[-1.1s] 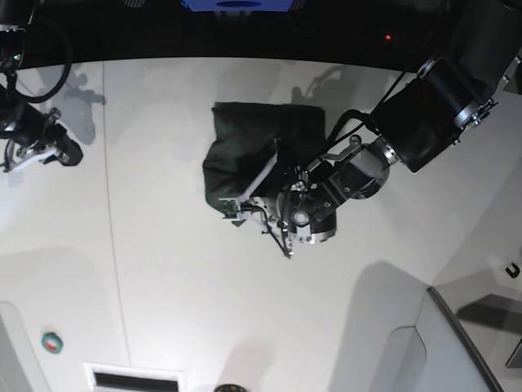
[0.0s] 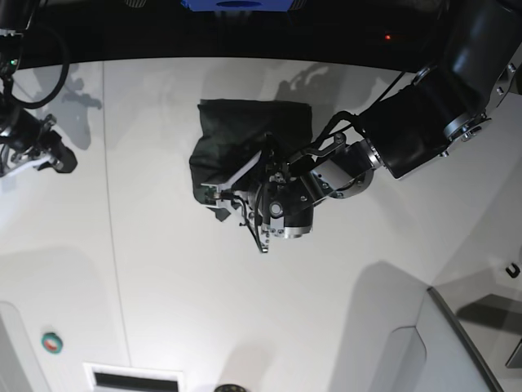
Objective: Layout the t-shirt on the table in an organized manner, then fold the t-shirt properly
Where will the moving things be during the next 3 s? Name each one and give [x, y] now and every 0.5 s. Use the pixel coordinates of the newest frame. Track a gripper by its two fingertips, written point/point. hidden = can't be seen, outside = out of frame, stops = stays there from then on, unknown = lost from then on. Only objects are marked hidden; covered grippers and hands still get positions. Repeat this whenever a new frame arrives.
robot's left gripper: [254, 192]/[255, 177] [244, 231]/[247, 176] [246, 256]/[245, 206] [324, 175]/[324, 175] [363, 53]/[362, 53] outside outside
robot's right gripper: [73, 174]/[73, 174] [73, 174]/[73, 174] [74, 173]/[74, 173] [124, 161]/[124, 162] [118, 40]/[118, 40] outside outside

